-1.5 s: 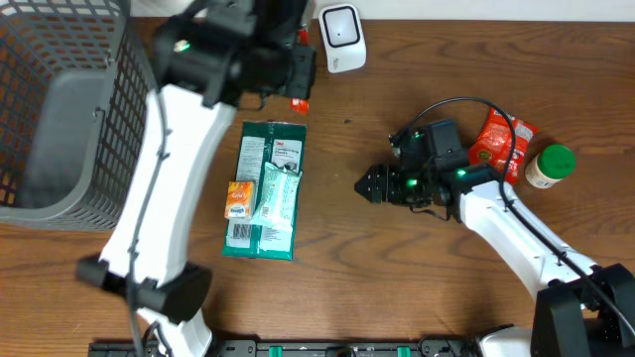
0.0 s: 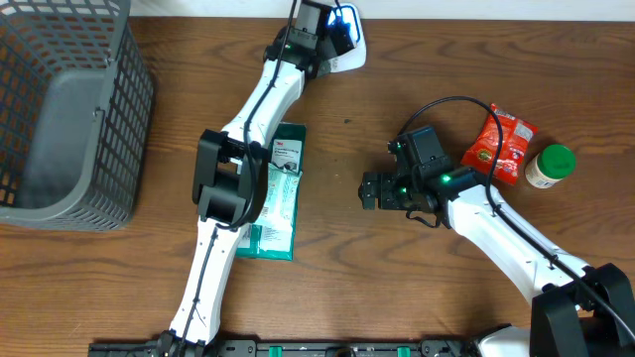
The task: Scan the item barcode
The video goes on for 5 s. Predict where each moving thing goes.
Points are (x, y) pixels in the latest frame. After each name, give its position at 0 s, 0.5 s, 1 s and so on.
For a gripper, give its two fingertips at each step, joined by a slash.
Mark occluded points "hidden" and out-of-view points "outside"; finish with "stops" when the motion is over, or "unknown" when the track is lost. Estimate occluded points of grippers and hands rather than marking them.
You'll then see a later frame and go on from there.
red stick sachet: hidden hidden hidden (392, 97) (423, 134) (454, 170) (479, 199) stops
robot's left gripper: (309, 46)/(310, 47) (308, 47)/(309, 48) (309, 46)/(310, 47) (394, 111)/(395, 112) (482, 169)/(489, 172) (468, 154)/(500, 165) (311, 119)/(312, 119) (206, 134)/(208, 134) (203, 134)/(205, 133) (232, 178)/(234, 178) (253, 176)/(255, 176)
robot's right gripper: (360, 192)/(402, 194) (360, 192)/(402, 194) (376, 190)/(410, 194) (492, 155)/(527, 176) (505, 156)/(541, 179) (500, 155)/(546, 181) (472, 161)/(509, 175) (348, 171)/(383, 170) (283, 187)/(312, 182) (280, 185)/(306, 183) (275, 188)/(299, 187)

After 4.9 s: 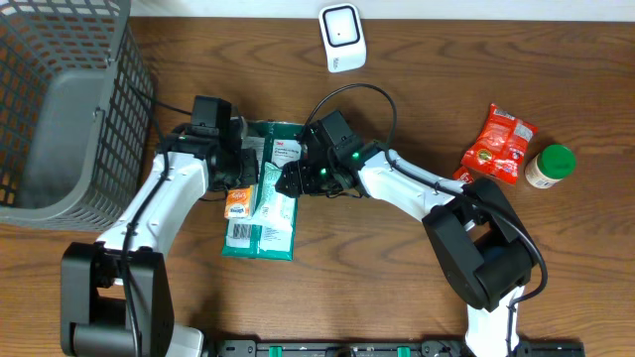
mint green wipes pack: (277, 196) (277, 196) (275, 197) (273, 197) (293, 196) (352, 202) (366, 203) (369, 205) stops
robot's left gripper: (248, 176)/(250, 176) (258, 184)/(259, 184) (258, 186)/(260, 186) (258, 186)/(260, 186) (255, 167)/(258, 167) (220, 162)/(227, 162) (217, 167)/(224, 166) (221, 167)/(231, 166) (290, 168)/(291, 168) (349, 196)/(350, 196) (356, 205)/(358, 206)
robot's right gripper: (277, 188)/(301, 187) (274, 189)/(293, 189) (275, 192)/(292, 191) (276, 196)/(282, 195) (293, 193)/(293, 193) (364, 198)/(364, 198) (371, 201)/(372, 201) (362, 197)/(390, 192) (385, 192)/(411, 197) (389, 212)/(404, 217) (379, 208)/(391, 213)

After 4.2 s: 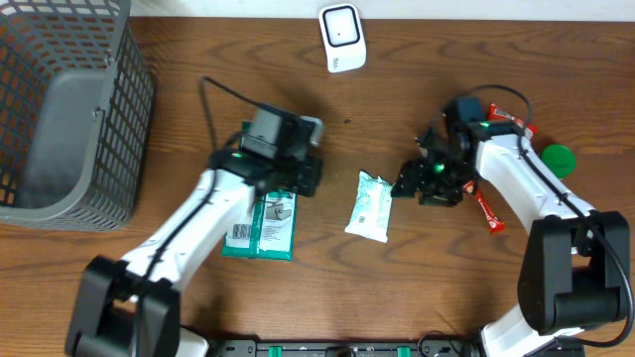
mint green wipes pack: (371, 206) (371, 206) (371, 207) (369, 208) (367, 207) (366, 206) (366, 205) (367, 202) (372, 196) (386, 185) (399, 175)
robot's left gripper: (321, 176)/(323, 176) (358, 205)/(359, 206) (355, 206)/(356, 207) (355, 206)/(356, 207) (355, 206)/(356, 206) (353, 205)/(354, 205) (353, 205)/(354, 205) (352, 203)/(354, 204) (298, 160)/(301, 161) (190, 145)/(208, 140) (160, 160)/(204, 144)
robot's right gripper: (393, 195)/(418, 201) (383, 214)/(396, 219) (377, 205)/(388, 210) (373, 207)/(382, 212) (369, 204)/(376, 207) (369, 204)/(375, 206) (368, 203)/(373, 205) (371, 204)/(371, 204) (379, 197)/(379, 197) (410, 171)/(410, 171) (403, 173)/(403, 173)

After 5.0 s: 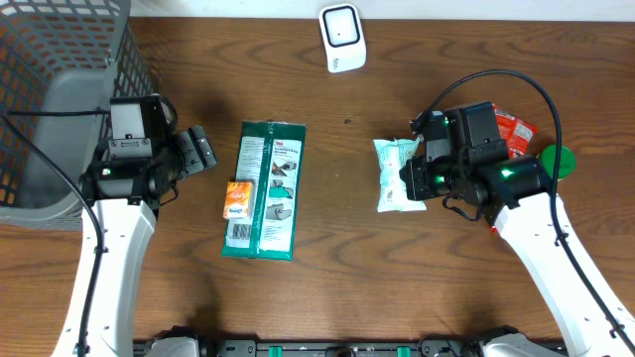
mint green wipes pack: (399, 175) hidden hidden hidden (337, 17) (334, 26) (330, 19) (326, 13) (333, 13) hidden hidden
robot's right gripper: (403, 173)/(403, 173) (450, 125)/(450, 125) (405, 27)/(405, 27) (347, 5)/(347, 5) (336, 12)/(336, 12) (334, 31)/(334, 31) (325, 7)/(325, 7) (327, 16)/(327, 16) (335, 6)/(335, 6) (376, 23)/(376, 23) (462, 88)/(462, 88)

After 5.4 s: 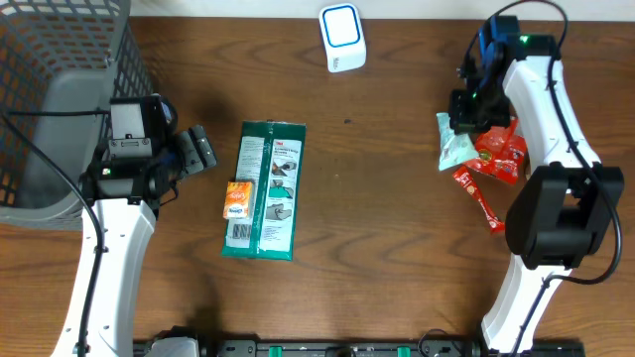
red stick sachet: (479, 199) (482, 197) (482, 194) (484, 194) (491, 193) stops
mint green wipes pack: (457, 141) (452, 157) (451, 158) (454, 157) (466, 156) stops
robot's left gripper: (159, 160)/(204, 144) (159, 160)/(204, 144) (159, 160)/(204, 144) (159, 160)/(204, 144) (159, 160)/(204, 144) (159, 160)/(204, 144) (159, 158)/(204, 141) (212, 190)/(241, 183) (220, 193)/(252, 191) (222, 203)/(249, 201) (226, 201)/(246, 200)
robot's right gripper: (458, 132)/(458, 132) (450, 154)/(472, 156) (438, 135)/(444, 136) (432, 168)/(435, 168) (426, 160)/(434, 161) (344, 128)/(380, 131) (336, 141)/(373, 141) (343, 143)/(383, 142) stops

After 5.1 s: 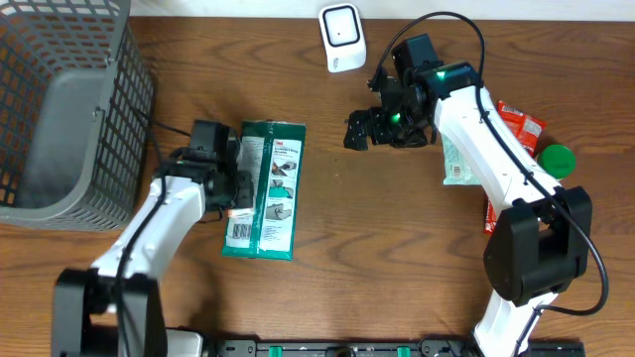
small orange tissue pack: (240, 198) (247, 197) (245, 197) (256, 195) (285, 184) hidden hidden hidden (333, 188) stops
robot's left gripper: (232, 195)/(251, 193) (248, 186)/(273, 187) (223, 196)/(253, 189) (242, 199)/(258, 197) (290, 187)/(307, 188) (316, 191)/(350, 192) (224, 163)/(244, 157) (202, 167)/(237, 155) stops
robot's right gripper: (347, 144)/(388, 143) (364, 141)/(405, 144) (363, 145)/(404, 148) (363, 145)/(404, 148) (364, 146)/(405, 149) (365, 147)/(406, 150) (345, 166)/(345, 166) (340, 195)/(340, 195) (363, 190)/(363, 190) (348, 183)/(348, 183) (347, 185)/(347, 185)

